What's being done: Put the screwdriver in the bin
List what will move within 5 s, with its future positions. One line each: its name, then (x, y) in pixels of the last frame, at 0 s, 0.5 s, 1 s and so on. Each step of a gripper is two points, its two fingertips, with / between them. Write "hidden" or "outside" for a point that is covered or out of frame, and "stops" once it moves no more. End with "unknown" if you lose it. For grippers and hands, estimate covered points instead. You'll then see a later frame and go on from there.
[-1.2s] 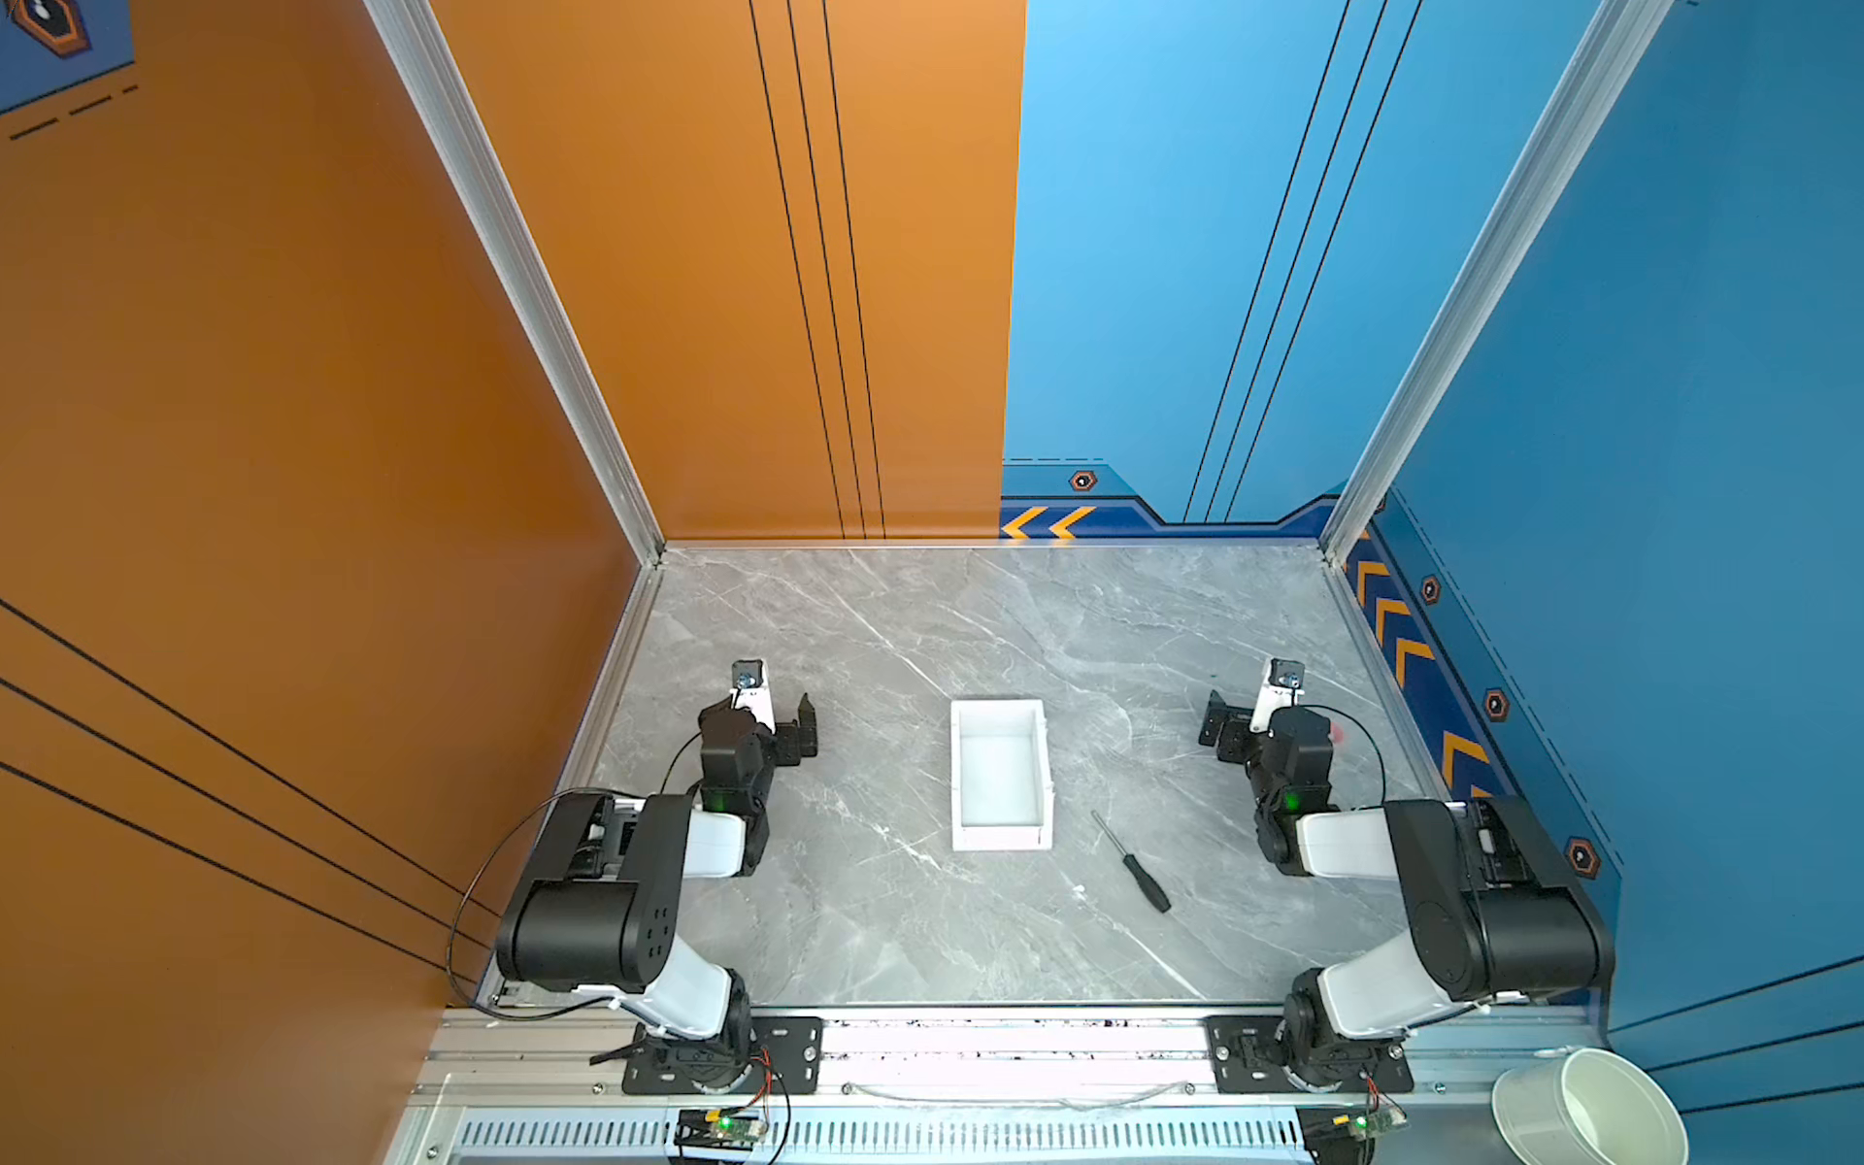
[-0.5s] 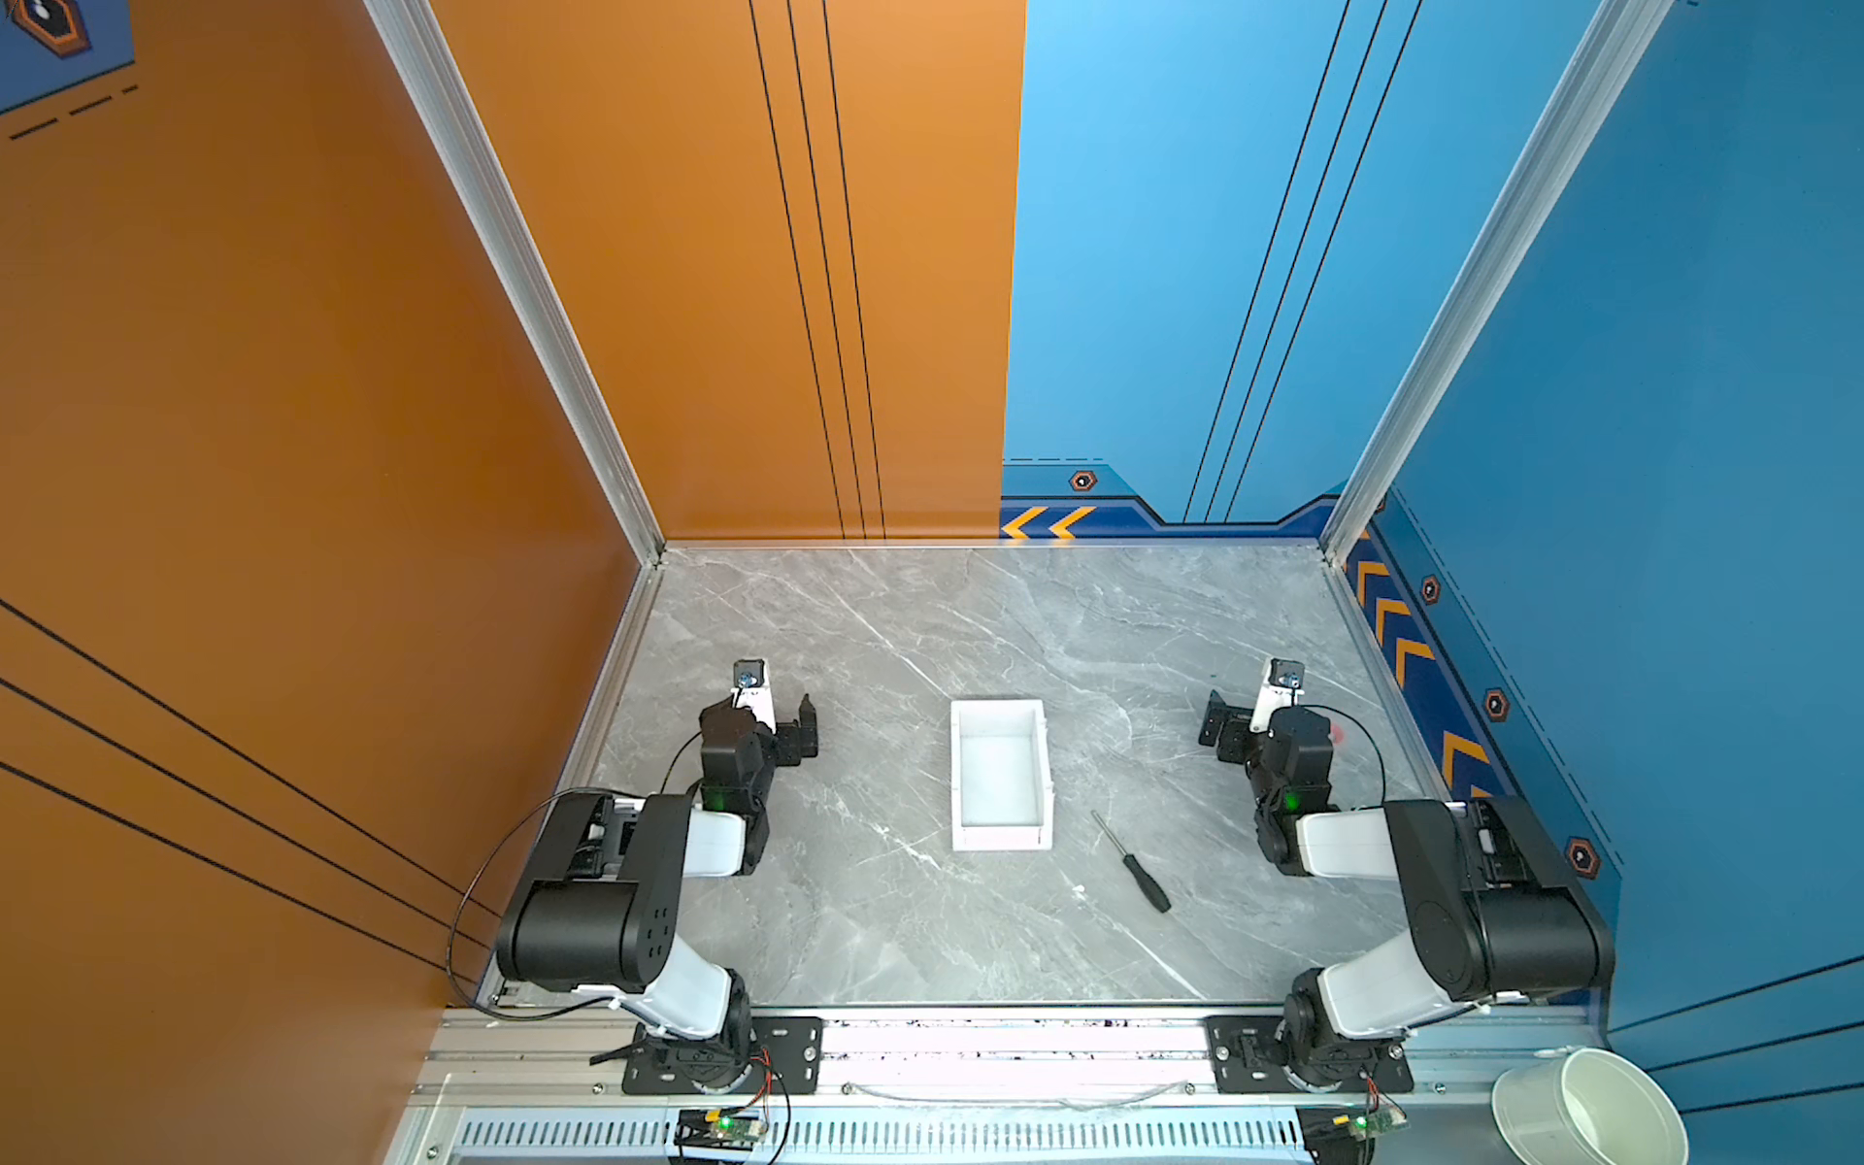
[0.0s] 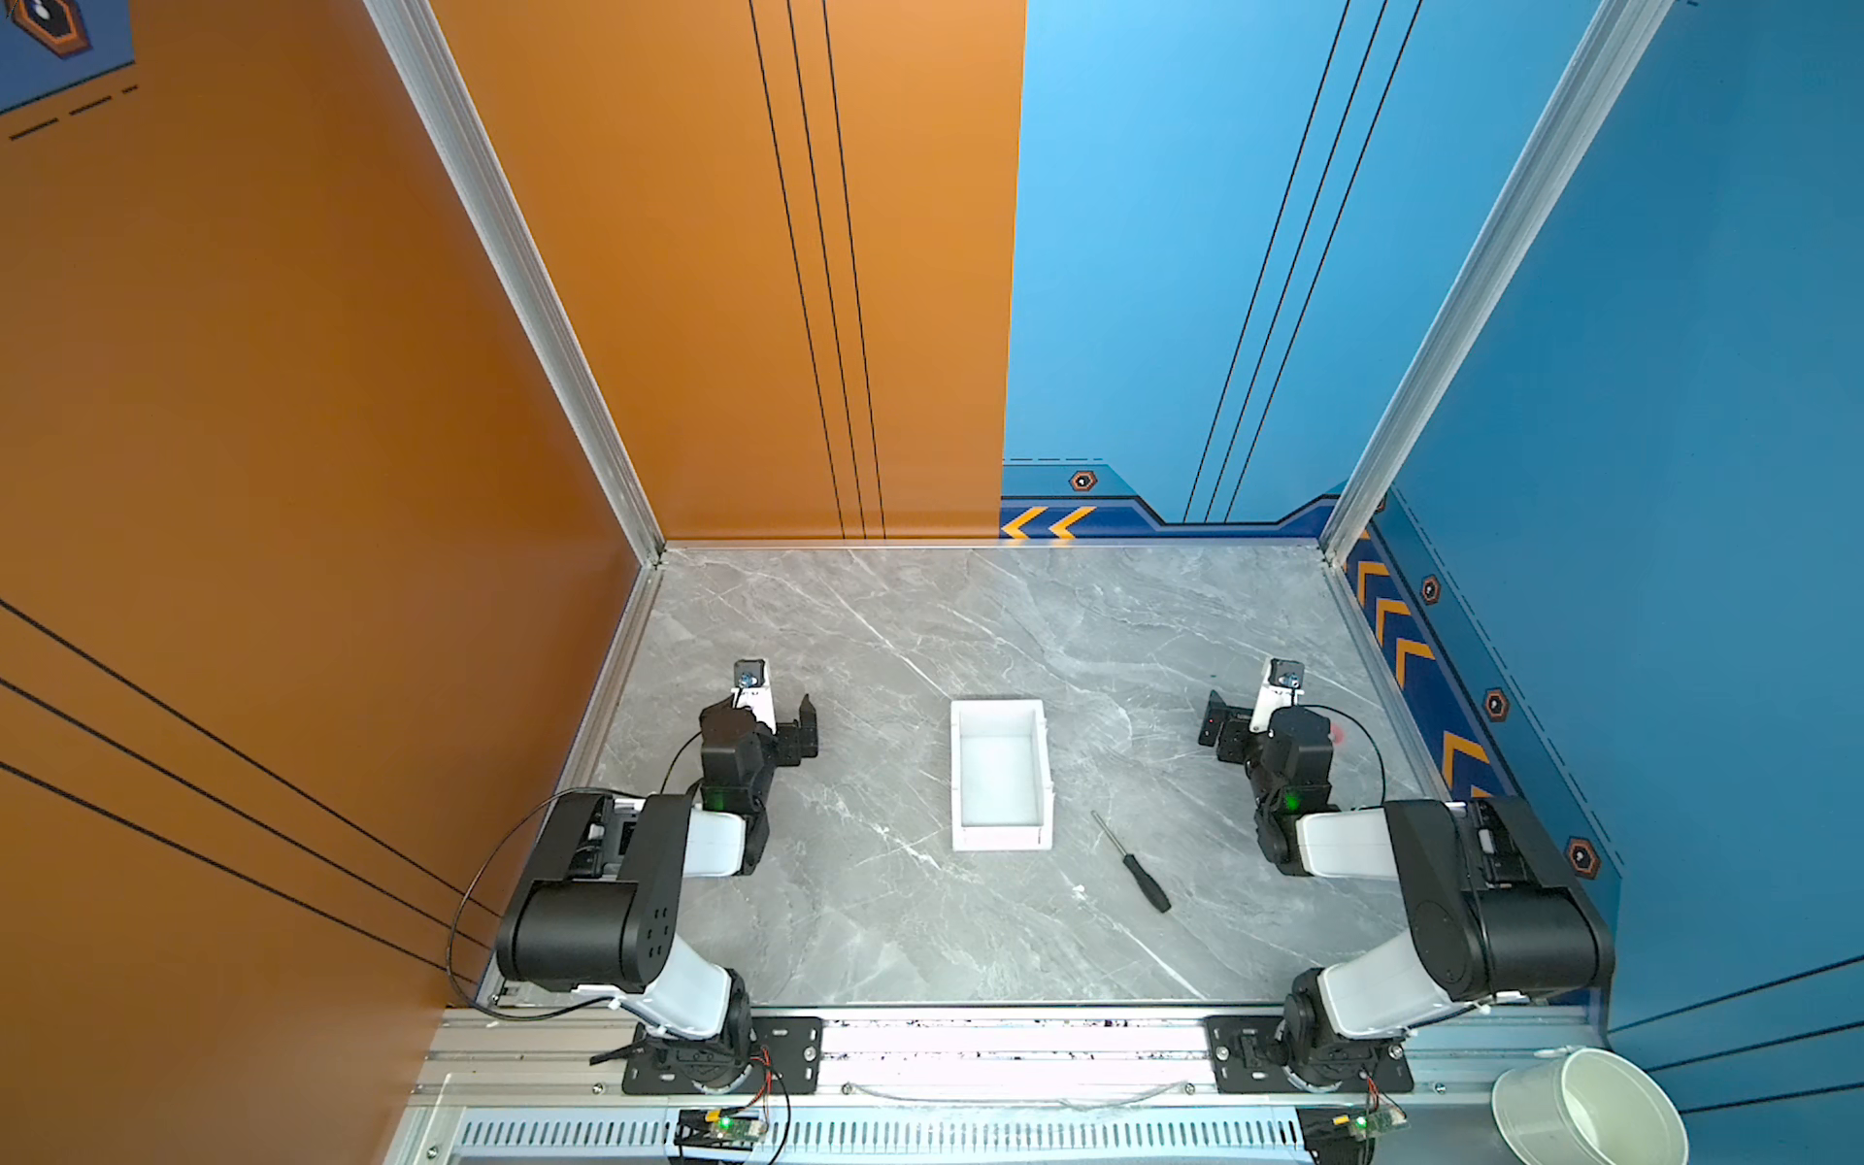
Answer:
black-handled screwdriver: (1139, 871) (1139, 871) (1139, 871) (1139, 871) hidden hidden hidden hidden hidden (1115, 786) hidden
left gripper: (807, 693)/(813, 708) (809, 683)/(813, 697) (818, 658)/(818, 672) (852, 670)/(844, 688) (873, 692)/(861, 712) stops
right gripper: (1215, 690)/(1206, 708) (1219, 690)/(1210, 706) (1219, 669)/(1210, 687) (1184, 757)/(1172, 775) (1159, 841)/(1139, 858) (1153, 868)/(1124, 885) (1150, 871)/(1130, 885) (1147, 863)/(1133, 873) (1141, 823)/(1127, 832) (1078, 792)/(1063, 801) (1012, 795)/(997, 804)

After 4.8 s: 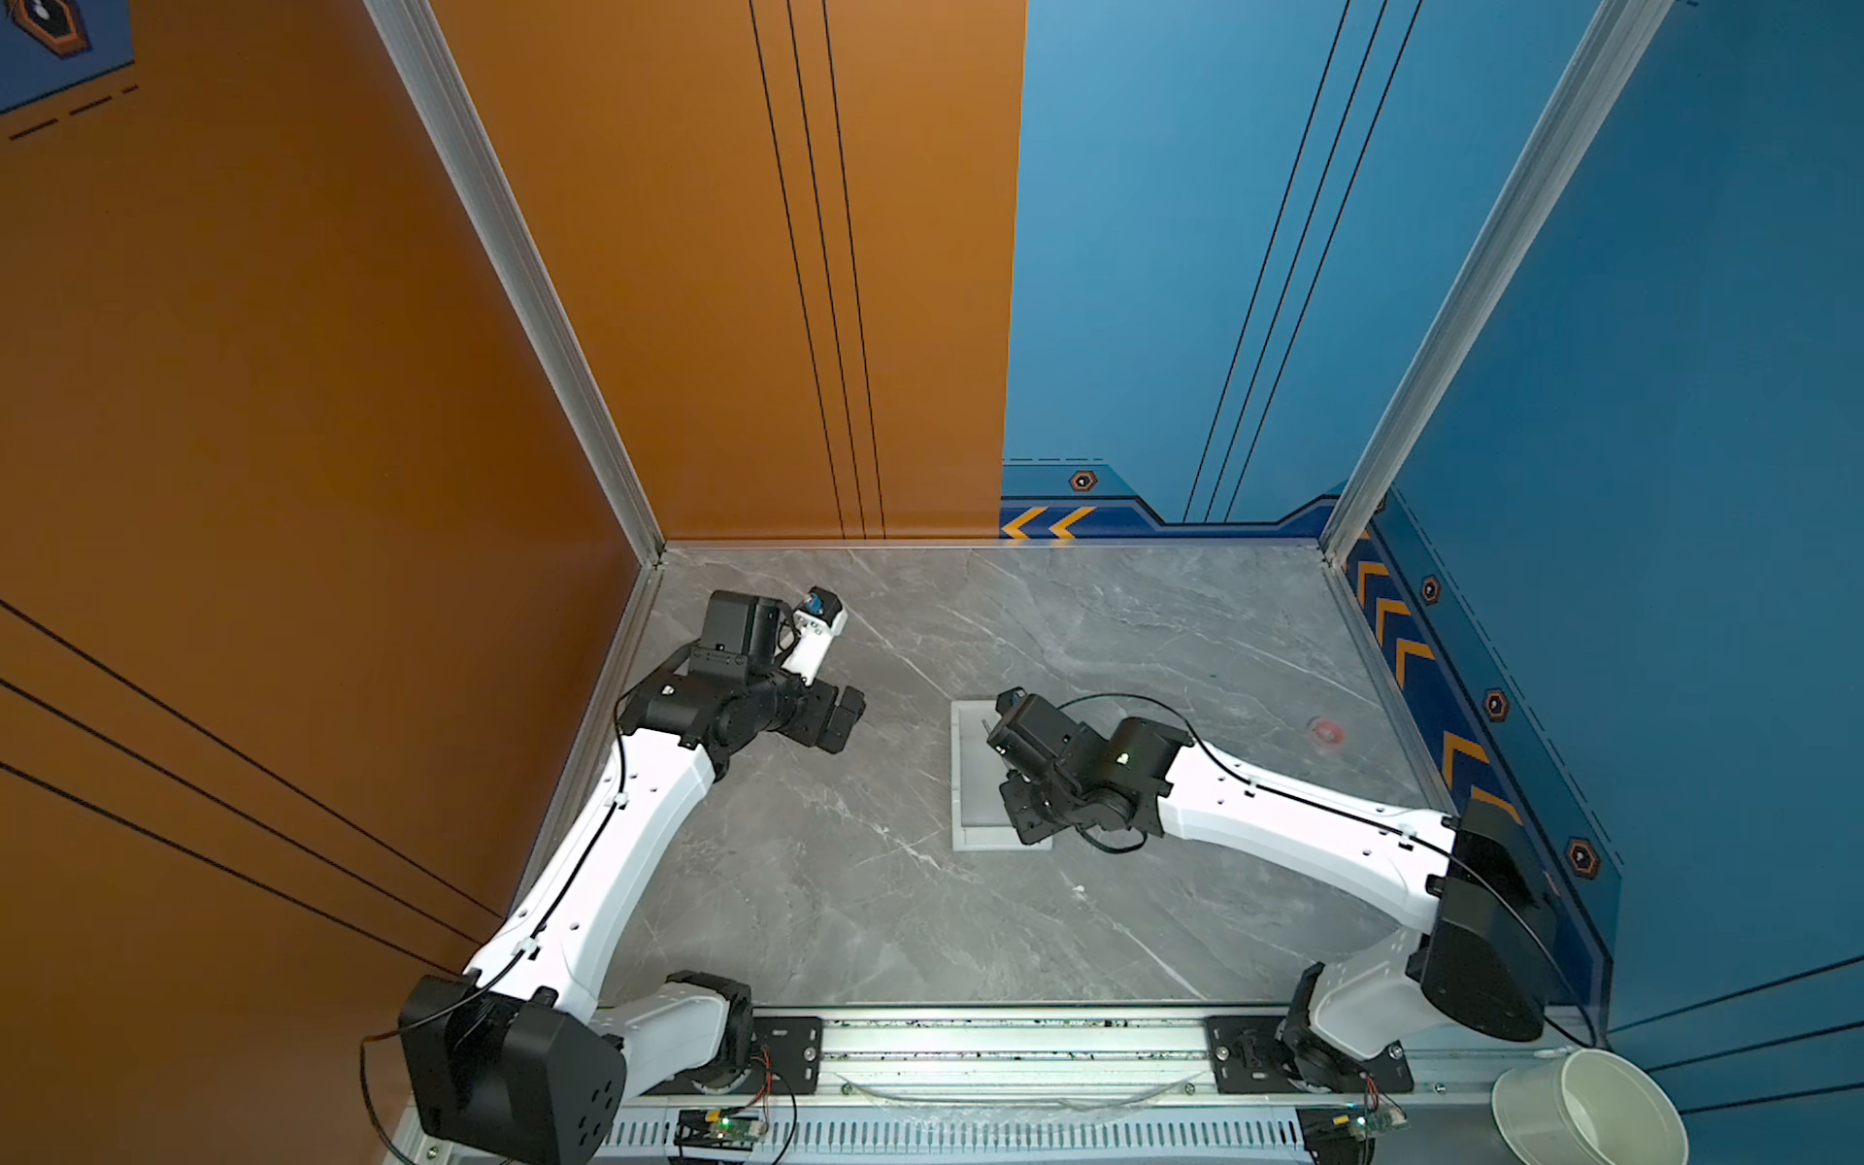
left gripper: (865, 693)/(853, 716) (862, 690)/(853, 714) (862, 690)/(851, 714) (862, 690)/(850, 714) (862, 690)/(850, 714) (841, 678)/(834, 701) (774, 663)/(776, 681) (754, 711)/(760, 725) (794, 713)/(799, 728) (804, 701)/(810, 715) (807, 702)/(813, 716)
right gripper: (1025, 795)/(1011, 804) (996, 795)/(982, 804) (996, 795)/(982, 804) (998, 795)/(982, 804) (999, 788)/(975, 800) (1033, 712)/(1009, 727) (1184, 678)/(1175, 697) (1258, 737)/(1249, 754) (1224, 702)/(1215, 720) (1212, 691)/(1206, 709) (1212, 690)/(1206, 708)

